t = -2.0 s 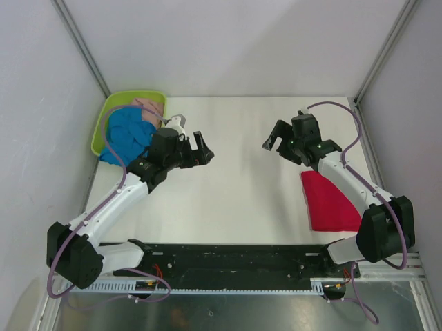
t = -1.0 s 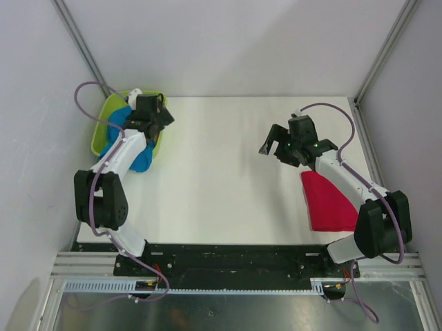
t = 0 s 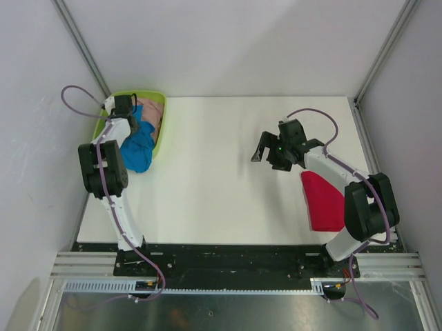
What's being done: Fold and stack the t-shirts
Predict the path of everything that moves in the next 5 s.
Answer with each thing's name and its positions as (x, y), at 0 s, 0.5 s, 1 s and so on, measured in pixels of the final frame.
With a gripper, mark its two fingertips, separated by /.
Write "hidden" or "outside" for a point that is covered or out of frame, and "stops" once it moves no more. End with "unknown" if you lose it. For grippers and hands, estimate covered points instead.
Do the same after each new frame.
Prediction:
blue t-shirt: (134, 140) (133, 140) (133, 141) (160, 139) (187, 138) (222, 149) (235, 160) stops
robot's left gripper: (125, 136)/(131, 131) (125, 125)/(125, 125) (128, 121)/(128, 121) (152, 107)/(152, 107) (190, 103)/(190, 103) (223, 106)/(223, 106) (213, 125)/(233, 123) (194, 174)/(208, 171) (198, 190)/(208, 188) (210, 199)/(219, 198) (223, 186)/(231, 184)
robot's right gripper: (252, 160)/(272, 167) (252, 160)/(272, 167) (252, 159)/(271, 166) (255, 157)/(273, 164) (264, 148)/(283, 156) (272, 146)/(291, 155) (273, 151)/(293, 159) (245, 159)/(264, 161) (229, 162)/(242, 160) (237, 158)/(240, 157) (251, 155)/(251, 155)

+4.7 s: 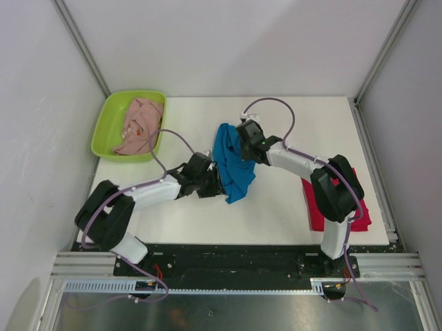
blue t-shirt: (233, 161) (235, 159) (241, 158) (247, 156) (246, 157) (246, 158) (246, 158) (246, 158) (247, 158) (261, 166) (266, 166)
folded red t-shirt: (336, 200) (336, 200) (336, 200) (336, 200) (336, 200) (336, 200) (336, 200) (336, 200) (336, 200) (337, 201) (344, 205)
robot's left gripper: (216, 194)/(225, 193) (224, 186)/(226, 185) (206, 172)/(206, 172) (190, 166)/(190, 166) (173, 161)/(173, 161) (174, 157)/(174, 157) (175, 157)/(175, 157) (175, 158)/(175, 158) (174, 157)/(174, 157) (176, 156)/(176, 156) (185, 145)/(185, 145)
robot's right gripper: (246, 155)/(246, 155) (255, 154)/(255, 154) (285, 140)/(285, 140) (302, 130)/(302, 130) (298, 112)/(299, 113) (287, 128)/(302, 133) (276, 175)/(287, 181) (271, 173)/(279, 178) (275, 177)/(275, 177) (308, 183)/(308, 183) (320, 184)/(320, 184)

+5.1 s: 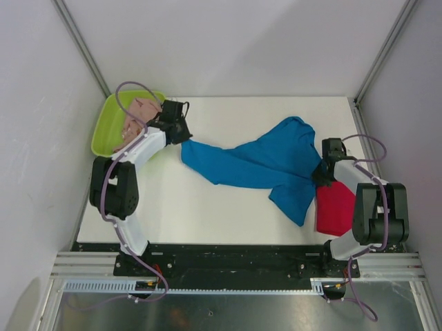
blue t-shirt: (267, 165) (265, 163) (263, 161) (265, 161) (265, 159) (241, 153) (248, 155) (251, 155) (251, 155) (248, 153) (241, 148)
robot's left gripper: (187, 138)/(187, 138) (190, 126)/(204, 122) (191, 164)/(197, 161) (196, 174)/(203, 171) (199, 167)/(199, 167) (179, 143)/(179, 143) (202, 145)/(212, 143) (195, 147)/(200, 145) (197, 149)/(202, 147) (199, 148)/(201, 147) (199, 141)/(199, 141)
robot's right gripper: (316, 182)/(316, 182) (300, 166)/(300, 166) (301, 169)/(301, 169) (301, 165)/(301, 165) (299, 156)/(299, 156) (303, 136)/(303, 136) (303, 147)/(303, 147) (302, 150)/(302, 150) (299, 151)/(299, 151) stops

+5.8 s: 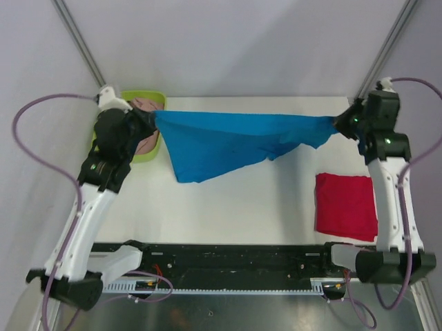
blue t-shirt: (229, 138) (245, 131) (251, 93) (257, 83) (250, 132) (247, 137) (246, 137) (245, 138) (244, 142) stops
robot's left gripper: (153, 113)/(153, 113) (154, 81)/(154, 81) (162, 29)/(162, 29) (156, 73)/(156, 73) (168, 153)/(168, 153) (167, 158)/(167, 158) (167, 159)/(167, 159) (167, 159)/(167, 159) (164, 170)/(164, 170) (162, 177)/(162, 177) (162, 177)/(162, 177)
robot's right gripper: (333, 121)/(333, 121) (344, 95)/(344, 95) (343, 44)/(343, 44) (333, 92)/(333, 92) (302, 151)/(312, 159) (305, 171)/(309, 173) (293, 189)/(294, 190) (277, 190)/(278, 190) (294, 207)/(295, 208) (294, 206)/(302, 212) (290, 210)/(297, 215)

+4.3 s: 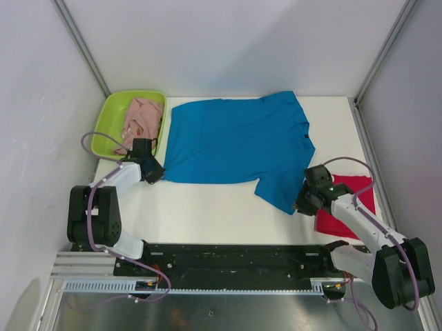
robot's left gripper: (162, 177)/(162, 177) (162, 177)/(162, 177) (162, 177)/(162, 177) (162, 180)/(162, 180) (156, 187)/(161, 182) (158, 191)/(161, 187) (159, 188)/(161, 185) (161, 185)/(161, 185) (153, 186)/(153, 186) (159, 162)/(159, 162) (163, 157)/(163, 157)
robot's right gripper: (293, 207)/(298, 210) (292, 210)/(301, 216) (289, 210)/(293, 213) (300, 210)/(300, 210) (300, 213)/(300, 213) (300, 212)/(300, 212) (300, 212)/(300, 212) (300, 208)/(300, 208) (292, 215)/(292, 215) (288, 171)/(288, 171) (291, 144)/(291, 144)

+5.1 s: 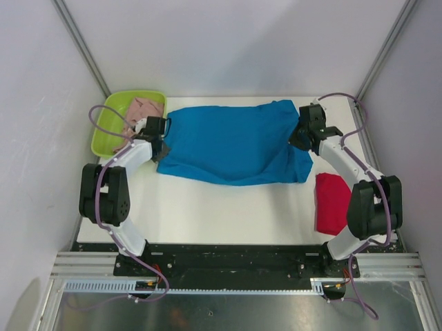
robot's left gripper: (162, 156)/(162, 156) (159, 156)/(159, 156) (159, 151)/(159, 151) (158, 152)/(158, 152) (161, 149)/(161, 149) (161, 149)/(169, 144) (175, 160)/(178, 157) (174, 165)/(178, 163) stops
robot's right gripper: (292, 143)/(292, 143) (296, 139)/(296, 139) (300, 137)/(300, 137) (306, 140)/(306, 140) (306, 140)/(306, 140) (302, 136)/(309, 141) (313, 178)/(315, 180) (304, 177)/(307, 179) (303, 175)/(307, 179) (306, 169)/(306, 169) (313, 158)/(314, 158)

